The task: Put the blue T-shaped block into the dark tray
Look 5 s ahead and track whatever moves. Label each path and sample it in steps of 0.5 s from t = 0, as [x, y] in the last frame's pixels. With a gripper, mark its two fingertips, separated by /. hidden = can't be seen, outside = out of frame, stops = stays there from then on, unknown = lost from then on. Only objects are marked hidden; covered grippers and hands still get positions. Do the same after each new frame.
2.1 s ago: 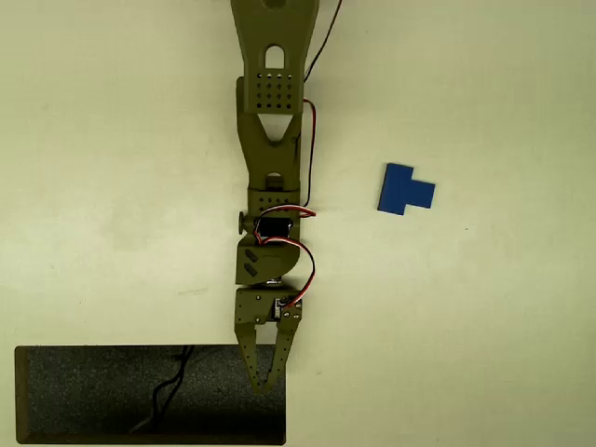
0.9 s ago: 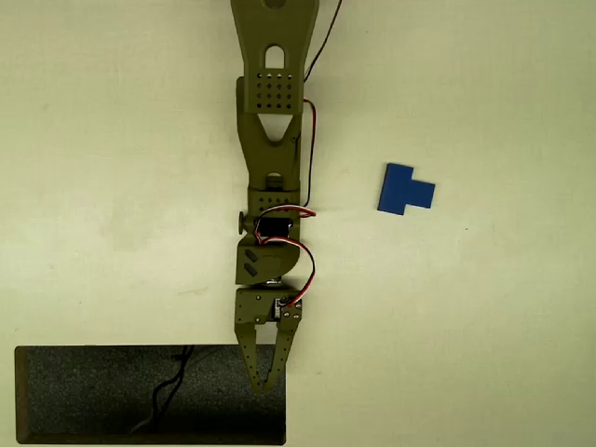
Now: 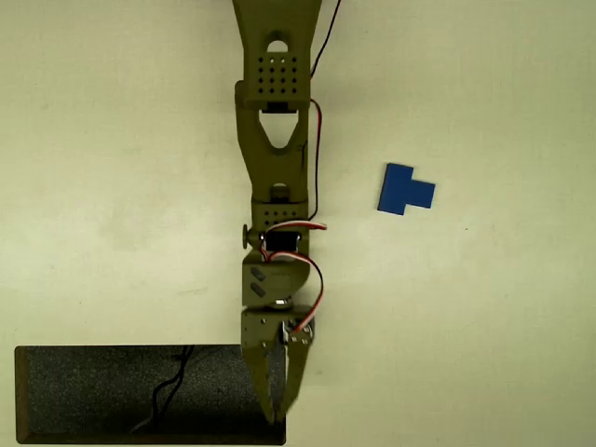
blue T-shaped block: [403, 190] [403, 190] [403, 190] [403, 190] [401, 199] [392, 241] [387, 261] [384, 264] [345, 285] [324, 296] [322, 297]
olive robot gripper: [271, 424]/[278, 423] [399, 377]/[411, 376] [402, 295]/[413, 294] [405, 213]/[415, 213] [404, 158]/[412, 158] [385, 210]/[393, 211] [404, 216]/[413, 217] [407, 233]/[416, 234] [368, 266]/[377, 267] [386, 254]/[395, 255] [353, 250]/[361, 251]

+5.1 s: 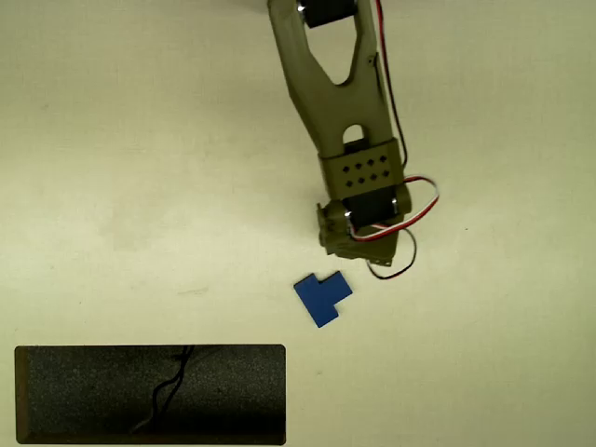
blue T-shaped block: [322, 297] [320, 319] [319, 336] [317, 338] [299, 355] [267, 381] hidden hidden hidden hidden hidden
olive robot gripper: [344, 250]/[352, 250] [319, 299]/[328, 300] [313, 332]/[321, 333] [358, 314]/[367, 315] [315, 337]/[324, 337] [243, 381]/[251, 381] [229, 413]/[237, 413] [255, 403]/[263, 403] [256, 393]/[264, 393] stops

